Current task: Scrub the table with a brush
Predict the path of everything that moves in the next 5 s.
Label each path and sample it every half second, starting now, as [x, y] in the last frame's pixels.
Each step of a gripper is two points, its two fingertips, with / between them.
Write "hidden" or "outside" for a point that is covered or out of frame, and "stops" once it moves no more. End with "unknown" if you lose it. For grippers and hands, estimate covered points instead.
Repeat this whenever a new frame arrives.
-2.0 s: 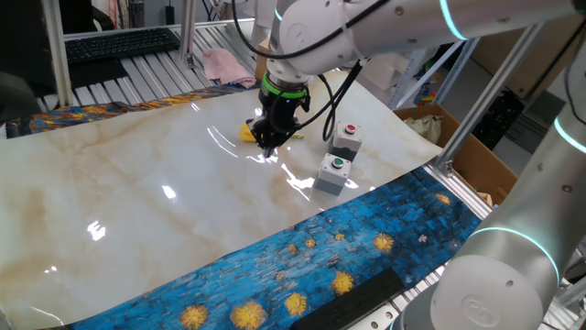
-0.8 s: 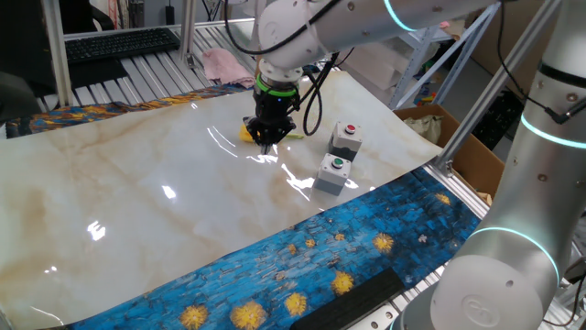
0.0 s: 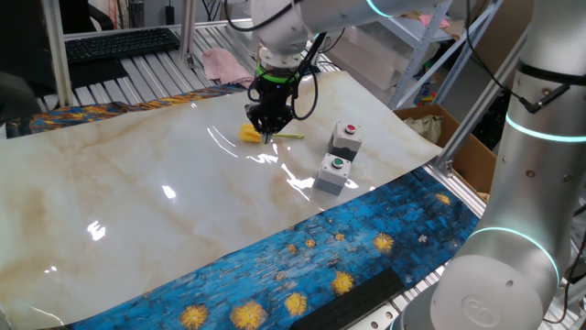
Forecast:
gripper: [265, 142]/[265, 142] [264, 140]/[264, 140] [265, 133]/[265, 133] [266, 133]/[266, 133] [266, 133]/[266, 133] [265, 133]/[265, 133] [265, 133]/[265, 133] [264, 134]/[264, 134] [262, 129]/[262, 129] [259, 124]/[262, 125] [255, 116]/[266, 123]

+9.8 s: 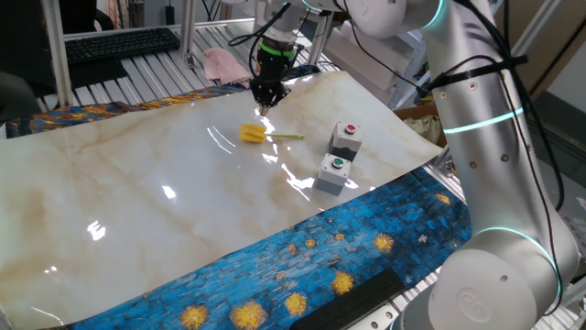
gripper: [262, 116]/[262, 116] [265, 117]/[265, 117] [263, 116]/[263, 116] [263, 116]/[263, 116] [264, 117]/[264, 117] [264, 113]/[272, 116] [264, 115]/[276, 122] [262, 116]/[278, 126] [264, 119]/[274, 124] [268, 121]/[268, 121] [269, 122]/[269, 122]

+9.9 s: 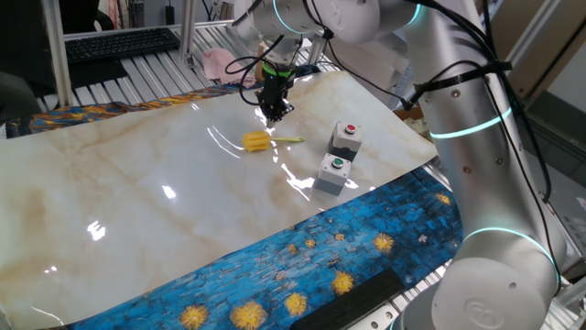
gripper: [270, 126]/[270, 126] [270, 127]/[270, 127] [270, 127]/[270, 127] [269, 127]/[269, 127] [270, 127]/[270, 127] [268, 126]/[271, 128] [264, 121]/[276, 129] [259, 122]/[274, 131] stops

